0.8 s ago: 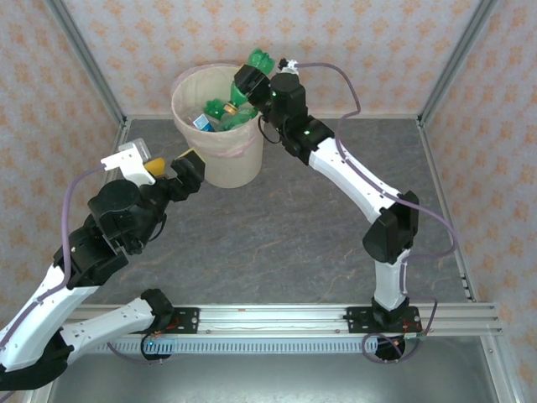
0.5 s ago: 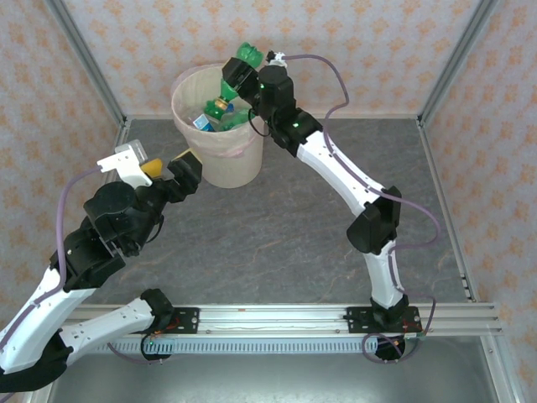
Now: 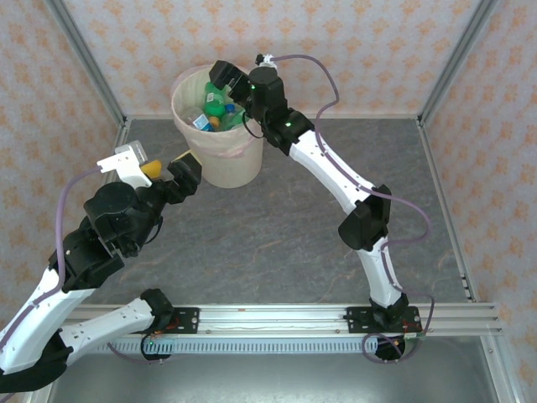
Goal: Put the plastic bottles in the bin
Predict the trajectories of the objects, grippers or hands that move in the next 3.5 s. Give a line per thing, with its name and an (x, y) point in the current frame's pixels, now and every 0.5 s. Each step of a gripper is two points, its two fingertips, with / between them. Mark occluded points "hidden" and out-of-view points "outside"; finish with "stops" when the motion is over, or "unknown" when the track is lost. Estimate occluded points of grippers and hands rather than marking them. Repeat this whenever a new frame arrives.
robot's left gripper: (160, 162)/(193, 152) (163, 161)/(195, 152) (183, 170)/(216, 163) (184, 197)/(217, 191) (140, 209)/(168, 193) (136, 203)/(164, 190) (145, 196)/(174, 186) (146, 190)/(176, 181)
robot's right gripper: (216, 68)/(241, 84) (227, 72)/(254, 87) (283, 106)/(312, 117) (342, 166)/(372, 179) (361, 191)/(391, 203) (372, 189)/(401, 201) (373, 184)/(401, 194) (365, 184)/(393, 192)

